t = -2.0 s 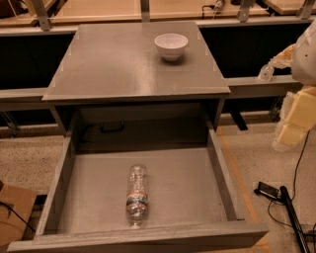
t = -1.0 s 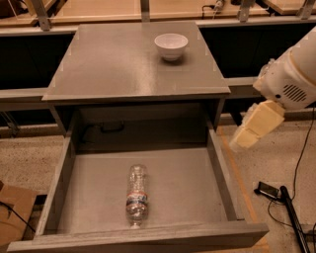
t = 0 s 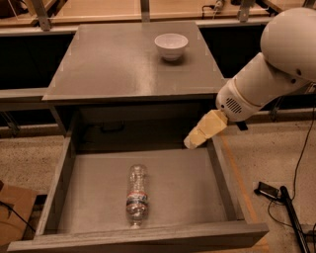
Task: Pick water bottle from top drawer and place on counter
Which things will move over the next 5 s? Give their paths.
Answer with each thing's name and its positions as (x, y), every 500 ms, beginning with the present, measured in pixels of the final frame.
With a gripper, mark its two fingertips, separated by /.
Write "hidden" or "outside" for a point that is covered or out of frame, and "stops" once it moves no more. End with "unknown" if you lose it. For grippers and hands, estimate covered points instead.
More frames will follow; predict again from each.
clear plastic water bottle: (137, 196) (137, 196) (137, 196) (137, 196) (137, 196) (137, 196) (137, 196) (137, 196) (139, 195) (141, 192) (141, 189)
robot gripper with yellow fingers: (188, 145)/(220, 101) (168, 157)/(199, 122) (155, 165)/(187, 133) (147, 171)/(179, 141) (138, 178)/(170, 151) (119, 194)/(160, 170) (107, 207)/(159, 192) (115, 207)/(158, 192) (124, 205)/(154, 191) (131, 201)/(150, 189) (131, 197)/(149, 185)

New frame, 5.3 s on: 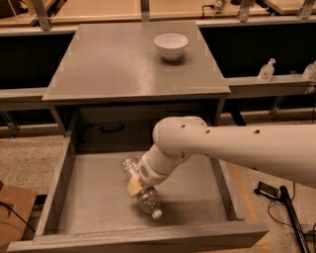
clear plastic water bottle: (141, 186) (155, 174) (170, 161) (182, 151) (191, 134) (188, 91) (181, 65) (170, 49) (159, 33) (134, 23) (127, 20)
robot gripper with yellow fingers: (131, 194)/(148, 183) (146, 181)/(162, 169) (161, 167)/(176, 156) (173, 158)/(188, 147) (180, 143)/(196, 131) (179, 102)/(196, 88) (172, 79)/(189, 64) (163, 64)/(178, 49) (154, 50)/(168, 34) (129, 39)/(143, 22) (123, 35)/(136, 19)

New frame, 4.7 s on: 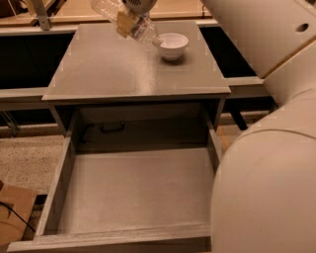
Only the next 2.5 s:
clear plastic water bottle: (126, 19) (127, 23) (124, 34) (120, 43) (115, 53) (112, 60)
robot gripper with yellow fingers: (121, 35)/(135, 19) (122, 38)/(135, 23) (120, 48)/(132, 34) (115, 57)/(127, 43) (110, 66)/(122, 52) (107, 72)/(119, 58)

